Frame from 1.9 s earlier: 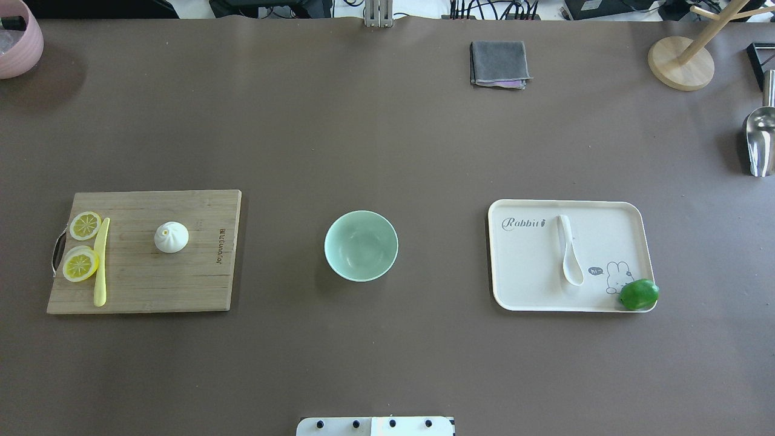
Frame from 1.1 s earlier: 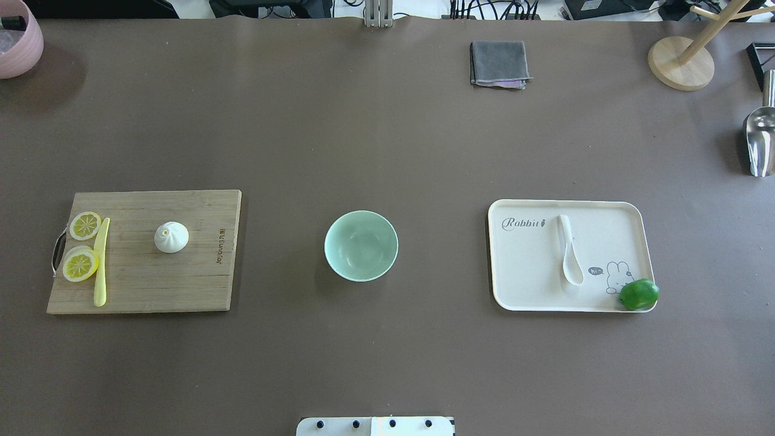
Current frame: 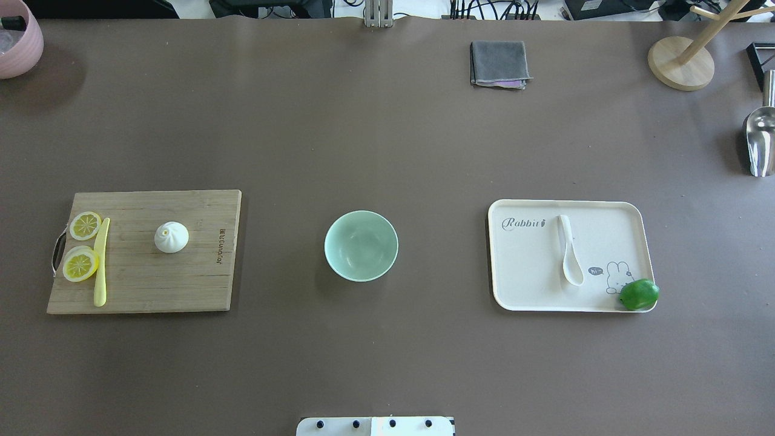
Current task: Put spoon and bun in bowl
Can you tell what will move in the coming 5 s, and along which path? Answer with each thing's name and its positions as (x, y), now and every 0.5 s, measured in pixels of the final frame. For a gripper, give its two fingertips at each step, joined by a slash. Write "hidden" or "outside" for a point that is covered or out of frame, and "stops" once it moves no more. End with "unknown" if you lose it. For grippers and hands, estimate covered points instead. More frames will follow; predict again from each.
white ceramic spoon: (570, 252) (570, 252) (570, 252) (570, 252) (570, 252) (570, 252) (571, 252) (569, 250) (537, 244) (433, 240) (356, 237)
mint green bowl: (361, 246) (361, 246) (361, 246) (361, 246) (361, 246) (361, 246) (361, 246) (361, 246) (359, 246) (350, 246) (343, 246)
robot's right gripper: outside outside (697, 141)/(742, 135) (601, 185)/(649, 182) (565, 221)/(603, 217) (552, 231)/(584, 227) (557, 235)/(576, 233) (560, 237)/(568, 236) (519, 227)/(528, 227) (426, 228)/(434, 231) (368, 226)/(375, 230)

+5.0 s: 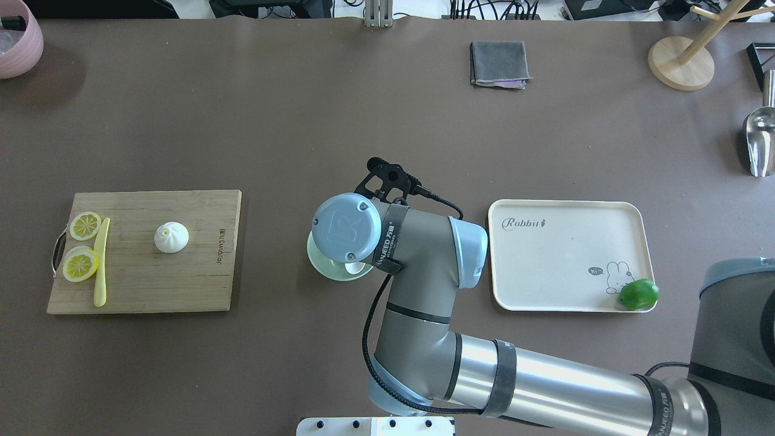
white steamed bun: (171, 237) (171, 237) (171, 237) (171, 237) (171, 237) (171, 237) (171, 237) (171, 237) (171, 237) (179, 233) (219, 214)
robot's left gripper: outside outside outside outside outside outside/(15, 166) (84, 172)/(116, 193) (136, 201)/(169, 224) (154, 222)/(186, 243) (170, 223)/(191, 237) (213, 212)/(218, 215)
robot's right gripper: (368, 226)/(375, 230) (358, 221)/(366, 226) (356, 219)/(364, 223) (341, 218)/(349, 222) (331, 209)/(358, 224) (343, 187)/(389, 204) (450, 161)/(502, 165) (553, 152)/(601, 146) (583, 153)/(630, 144) stops

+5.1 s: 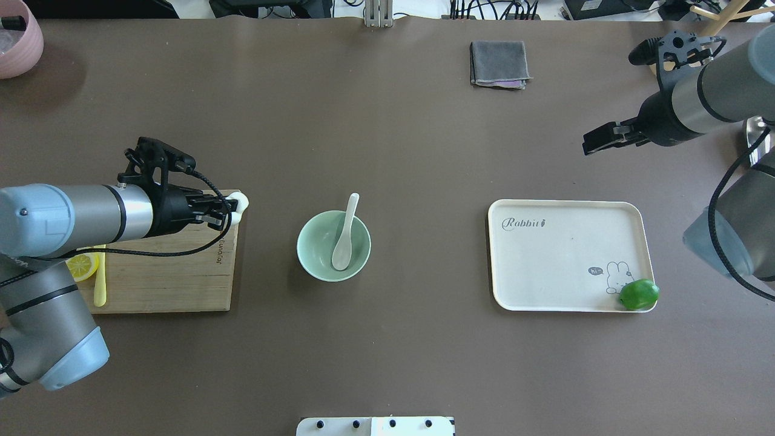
white steamed bun: (232, 207) (307, 218) (333, 235) (322, 260) stops
robot's left gripper: (232, 205)/(237, 207) (309, 212)/(313, 213) (329, 228)/(343, 234) (315, 226)/(353, 239) (255, 186)/(292, 198) (127, 156)/(160, 175) outside/(6, 166) outside outside outside outside
robot's right gripper: (583, 151)/(631, 142) (583, 151)/(631, 142) (583, 151)/(631, 142) (588, 150)/(636, 141) (640, 145)/(689, 133) outside outside outside outside outside outside

